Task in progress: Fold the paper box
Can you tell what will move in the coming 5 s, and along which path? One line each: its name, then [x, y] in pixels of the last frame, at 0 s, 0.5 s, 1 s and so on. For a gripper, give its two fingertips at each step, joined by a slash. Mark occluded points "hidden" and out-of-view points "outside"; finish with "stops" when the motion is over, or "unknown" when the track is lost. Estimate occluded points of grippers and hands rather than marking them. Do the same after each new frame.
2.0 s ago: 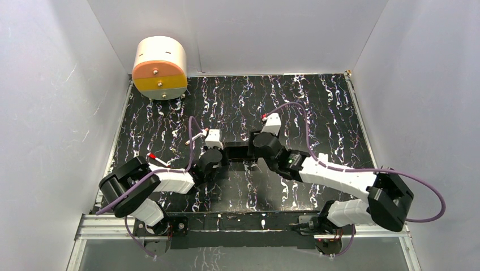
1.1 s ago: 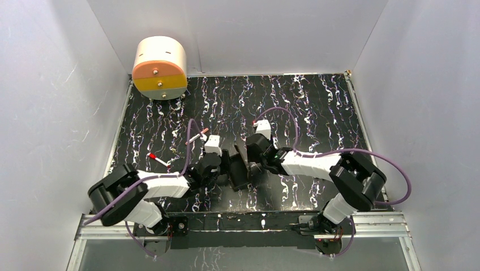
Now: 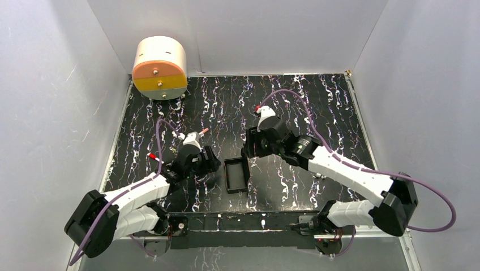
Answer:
black paper box: [237, 173] [241, 165] [247, 153] [245, 149] [243, 145] [243, 145] [244, 146] [244, 144] [243, 140] stops
robot's left gripper: [208, 165]/[220, 163] [204, 160]/[216, 158] [199, 146]/[213, 145] [198, 136]/[211, 137] [214, 127]/[224, 131] [223, 128]/[229, 132] [228, 133]/[231, 135] [233, 135]/[233, 135] [230, 129]/[230, 129] [229, 129]/[229, 129] [228, 133]/[228, 133]
robot's right gripper: [244, 150]/[256, 147] [246, 159]/[249, 157] [243, 136]/[243, 136] [242, 131]/[245, 123] [262, 136]/[270, 128] [258, 137]/[263, 132] [260, 142]/[263, 139] [260, 140]/[261, 140] [257, 133]/[257, 133] [255, 129]/[255, 128] [253, 133]/[255, 133]

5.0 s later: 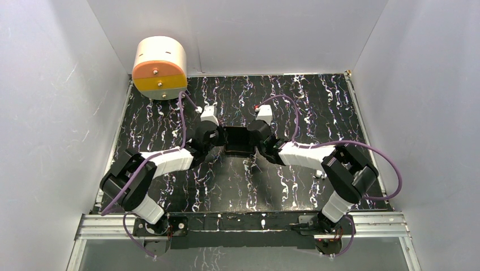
black paper box: [239, 141] [237, 142] [236, 144] [236, 146] [237, 147] [237, 147] [238, 147] [237, 149] [230, 167] stops
robot's left gripper: [228, 133]/[228, 133] [226, 136]/[226, 136] [226, 137]/[226, 137] [225, 141]/[225, 141] [225, 142]/[225, 142] [224, 142]/[224, 142] [225, 142]/[225, 142] [224, 147]/[225, 147] [216, 153]/[225, 152] [206, 162]/[218, 160] [200, 163]/[212, 160]
robot's right gripper: [253, 133]/[255, 133] [251, 135]/[253, 135] [251, 135]/[252, 135] [251, 141]/[253, 141] [251, 148]/[256, 148] [250, 142]/[264, 141] [240, 133]/[252, 131] [239, 141]/[250, 138] [244, 149]/[254, 147] [245, 145]/[257, 141] [230, 151]/[242, 145]

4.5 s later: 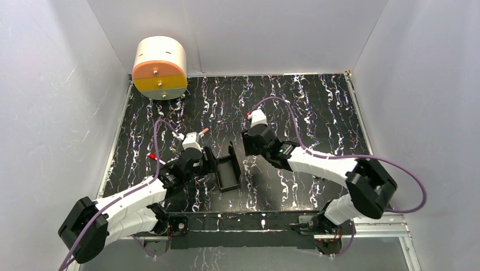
black paper box: [229, 171] [230, 171] [231, 171] [236, 157] [240, 145] [242, 140] [243, 140] [244, 140] [245, 138] [244, 140] [243, 143]
robot's left gripper: [205, 162]/[217, 161] [200, 163]/[212, 160] [195, 149]/[209, 146] [193, 135]/[207, 135] [205, 125]/[217, 129] [218, 124]/[227, 129] [225, 127]/[229, 130] [229, 131]/[229, 131] [232, 130]/[232, 130] [232, 135]/[232, 135] [232, 137]/[232, 137]
robot's right gripper: [245, 145]/[256, 141] [230, 152]/[241, 145] [235, 154]/[236, 154] [241, 129]/[241, 128] [248, 132]/[254, 123] [258, 138]/[266, 131] [258, 134]/[262, 131] [260, 134]/[260, 134] [261, 131]/[261, 131] [259, 132]/[259, 132] [259, 136]/[259, 136]

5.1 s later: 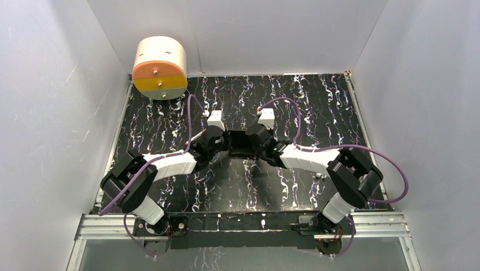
robot's left gripper: [232, 137]/[232, 137] [232, 139]/[232, 139] [232, 140]/[232, 140] [231, 144]/[231, 144] [231, 146]/[231, 146] [226, 153]/[229, 153] [218, 137]/[229, 136] [224, 138]/[231, 136] [231, 140]/[233, 139] [220, 141]/[228, 138] [228, 134]/[234, 133]
robot's right gripper: [259, 136]/[259, 136] [259, 138]/[259, 138] [259, 139]/[259, 139] [259, 141]/[259, 141] [259, 143]/[259, 143] [260, 143]/[260, 143] [259, 144]/[259, 144] [258, 144]/[258, 144] [258, 147]/[258, 147] stops

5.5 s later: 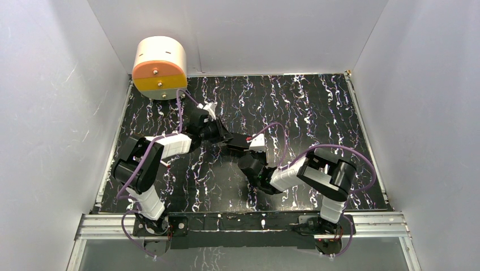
black paper box: [240, 144] [240, 144] [240, 145] [241, 146] [244, 149] [247, 150] [247, 151] [244, 154] [239, 157] stops
robot's left gripper: [232, 137]/[233, 137] [232, 138]/[233, 138] [232, 139]/[233, 139] [234, 139]/[235, 139] [238, 142]/[239, 142] [238, 143]/[239, 143] [238, 144]/[238, 144] [232, 152]/[234, 151] [227, 156]/[233, 155] [219, 158]/[227, 156] [227, 159]/[228, 159]
robot's right gripper: [257, 148]/[258, 148] [257, 149]/[257, 149] [257, 149]/[257, 149] [253, 152]/[259, 151] [250, 158]/[266, 154] [258, 148]/[269, 149] [259, 150]/[262, 151] [258, 150]/[259, 150] [253, 152]/[256, 152] stops

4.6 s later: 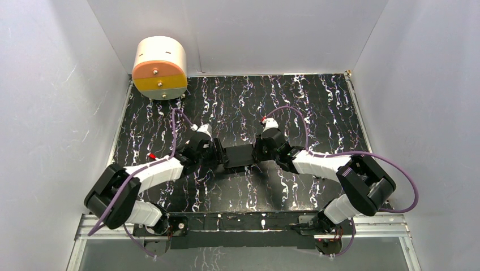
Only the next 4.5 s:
robot's left gripper: [220, 160]/[228, 158] [228, 158]/[229, 158] [229, 156]/[230, 156] [231, 156]/[232, 155] [230, 160]/[231, 160] [221, 164]/[229, 164] [216, 163]/[226, 161] [222, 172]/[227, 171] stops
robot's right gripper: [253, 153]/[255, 152] [253, 154]/[255, 153] [256, 152]/[261, 151] [258, 154]/[261, 154] [256, 156]/[259, 156] [253, 161]/[268, 152] [249, 160]/[262, 146] [250, 163]/[258, 158] [248, 161]/[255, 158] [246, 161]/[252, 158]

